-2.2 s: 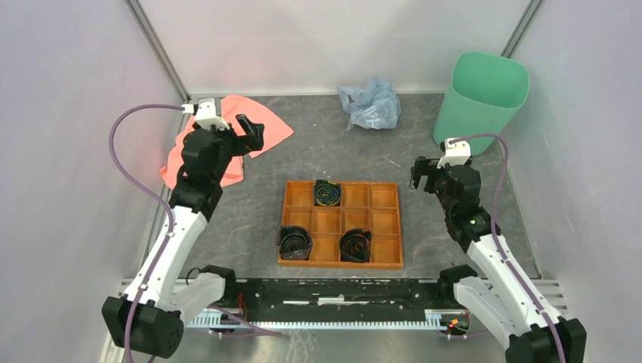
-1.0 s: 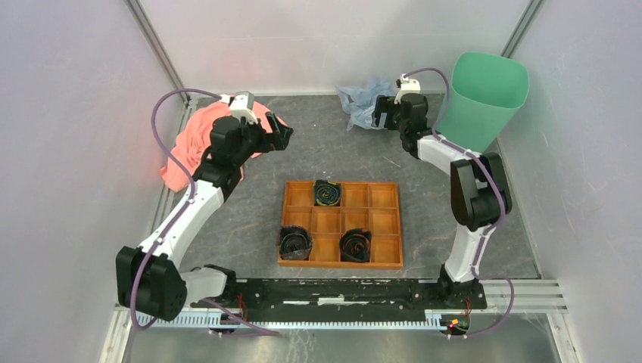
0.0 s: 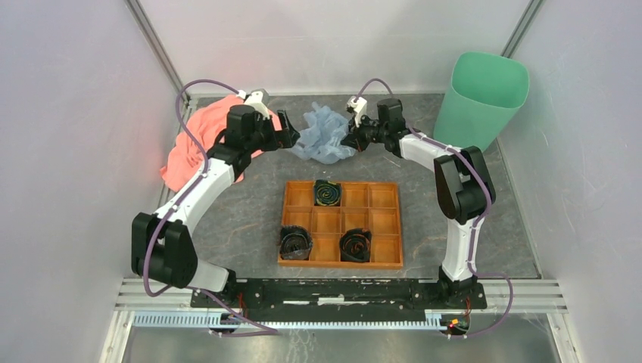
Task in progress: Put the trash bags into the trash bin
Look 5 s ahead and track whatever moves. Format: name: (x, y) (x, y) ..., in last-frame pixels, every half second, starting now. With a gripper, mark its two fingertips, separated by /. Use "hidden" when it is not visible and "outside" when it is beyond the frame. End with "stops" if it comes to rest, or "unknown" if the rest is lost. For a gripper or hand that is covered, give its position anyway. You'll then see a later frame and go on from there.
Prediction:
translucent blue plastic bag: (323, 135) (319, 146) (320, 142) (327, 126) (332, 137) (313, 143) (315, 138) (326, 132) (337, 125) (338, 109) (339, 92)
robot's left gripper: (275, 137)/(298, 135) (286, 154)/(307, 152) (293, 158)/(293, 158) (286, 135)/(286, 135) (303, 133)/(303, 133) (309, 112)/(309, 112) (308, 111)/(308, 111) (270, 125)/(293, 118) (294, 143)/(311, 134) (305, 120)/(321, 110) (322, 114)/(326, 113)
robot's right gripper: (342, 142)/(342, 142) (338, 149)/(338, 149) (340, 145)/(340, 145) (368, 116)/(388, 103) (360, 132)/(383, 114) (309, 156)/(325, 128) (313, 129)/(314, 129) (358, 99)/(358, 99) (363, 124)/(363, 124) stops

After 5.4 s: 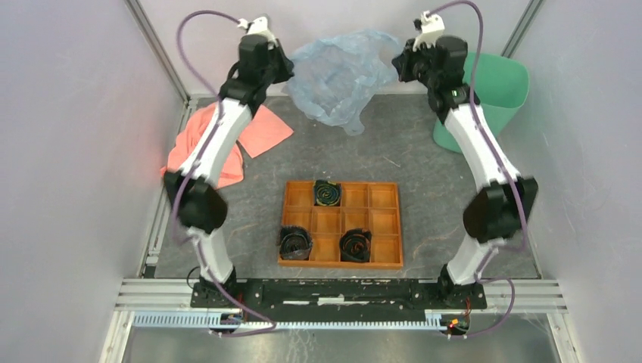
translucent blue plastic bag: (340, 77) (326, 100) (335, 33) (324, 110) (319, 120) (322, 134) stops
robot's left gripper: (295, 65)/(295, 65) (287, 107)/(287, 107) (268, 32)/(268, 32) (289, 106)/(289, 106) (285, 112)/(285, 112) (252, 112)/(277, 102) (271, 166)/(282, 150) (281, 151)/(285, 142) (280, 144)/(280, 144) (276, 146)/(276, 146) (275, 146)/(275, 146)
robot's right gripper: (392, 60)/(392, 60) (370, 119)/(370, 119) (392, 49)/(392, 49) (360, 106)/(360, 106) (362, 129)/(362, 129) (368, 125)/(368, 125) (367, 126)/(367, 126) (366, 128)/(366, 128) (365, 136)/(368, 135) (369, 127)/(396, 117) (350, 136)/(373, 126)

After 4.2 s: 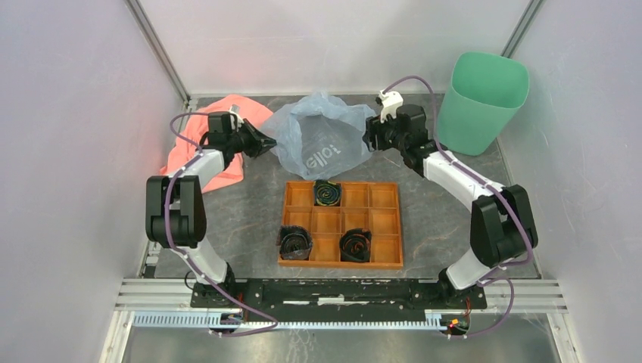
translucent blue plastic bag: (319, 136) (320, 138) (320, 136) (321, 133) (320, 127) (321, 117) (319, 39) (326, 118) (320, 116) (312, 126) (304, 127)
robot's left gripper: (277, 143)/(277, 143) (275, 147)/(275, 147) (274, 146)/(274, 146) (273, 135)/(273, 135) (262, 41)/(262, 41) (271, 144)/(271, 144) (226, 54)/(226, 54) (266, 116)/(266, 116) (262, 120)/(262, 120) (248, 118)/(248, 118) (241, 129)/(241, 129)
robot's right gripper: (364, 138)/(380, 131) (360, 124)/(385, 113) (362, 137)/(369, 135) (378, 127)/(378, 127) (417, 46)/(417, 46) (377, 136)/(377, 136) (403, 72)/(403, 72) (380, 116)/(380, 116) (379, 136)/(379, 136) (369, 133)/(369, 133) (359, 118)/(383, 107)

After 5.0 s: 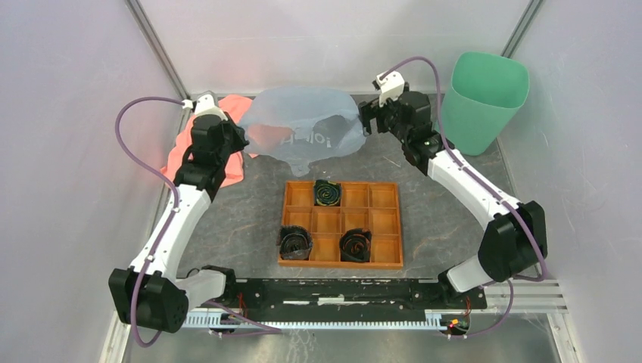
translucent blue plastic bag: (303, 127) (327, 110) (317, 126) (311, 135) (301, 135) stops
green trash bin: (480, 102) (480, 102) (480, 102) (480, 102) (480, 102) (480, 103) (477, 101) (442, 104) (412, 113) (403, 117) (394, 121)
robot's left gripper: (241, 129)/(241, 129) (248, 128)/(248, 128) (255, 127)/(255, 127) (240, 129)/(240, 129) (229, 131)/(229, 131) stops
robot's right gripper: (361, 115)/(387, 103) (412, 64)/(444, 54) (359, 111)/(381, 98) (352, 104)/(375, 86) (421, 56)/(455, 49) (447, 78)/(472, 72) (444, 83)/(448, 82) (404, 101)/(404, 101) (368, 117)/(368, 117) (359, 116)/(360, 116) (342, 123)/(369, 106)

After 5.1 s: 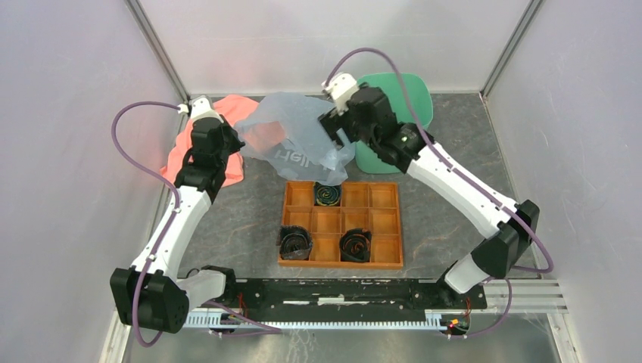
translucent blue plastic bag: (299, 136) (297, 135) (295, 134) (294, 132) (291, 130) (298, 131) (312, 133) (326, 135) (331, 123) (310, 116) (307, 103)
robot's left gripper: (234, 131)/(234, 131) (235, 132)/(235, 132) (229, 145)/(242, 138) (220, 166)/(245, 152) (220, 162)/(235, 153) (234, 92)/(234, 92) (214, 86)/(234, 79) (204, 129)/(228, 121) (263, 152)/(274, 152) (248, 149)/(263, 145) (234, 160)/(253, 147)
robot's right gripper: (331, 130)/(357, 110) (327, 177)/(345, 155) (337, 160)/(337, 160) (335, 152)/(335, 152) (332, 152)/(332, 152) (333, 108)/(333, 108) (382, 42)/(382, 42) (355, 33)/(355, 33) (330, 19)/(330, 19) (334, 13)/(334, 13) (341, 9)/(341, 9)

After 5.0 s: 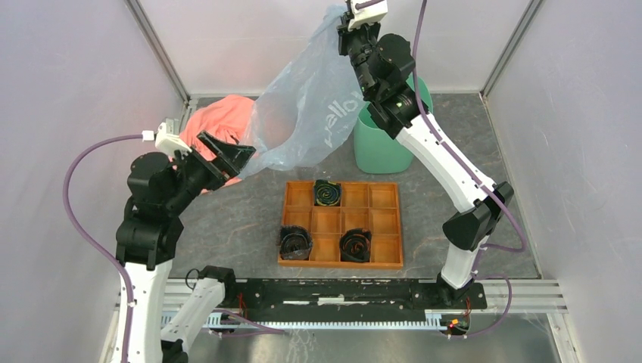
translucent blue plastic bag: (307, 102) (308, 89) (310, 73) (329, 60) (378, 72) (385, 81) (384, 86) (381, 88) (381, 84) (400, 74) (412, 74)
robot's left gripper: (235, 160)/(253, 147) (252, 164)/(268, 149) (255, 136)/(255, 136) (277, 41)/(277, 41) outside (422, 16)/(422, 16) (405, 42)/(405, 42) (408, 42)/(408, 42) (399, 50)/(411, 47) (322, 73)/(345, 71) (365, 88)/(369, 88)
robot's right gripper: (341, 9)/(341, 9) (342, 9)/(342, 9) (348, 12)/(348, 12) (412, 7)/(412, 7) (455, 56)/(455, 56) (455, 53)/(455, 53) (405, 58)/(410, 55) (382, 69)/(407, 54) (399, 51)/(399, 51) (433, 51)/(433, 51) (429, 55)/(429, 55)

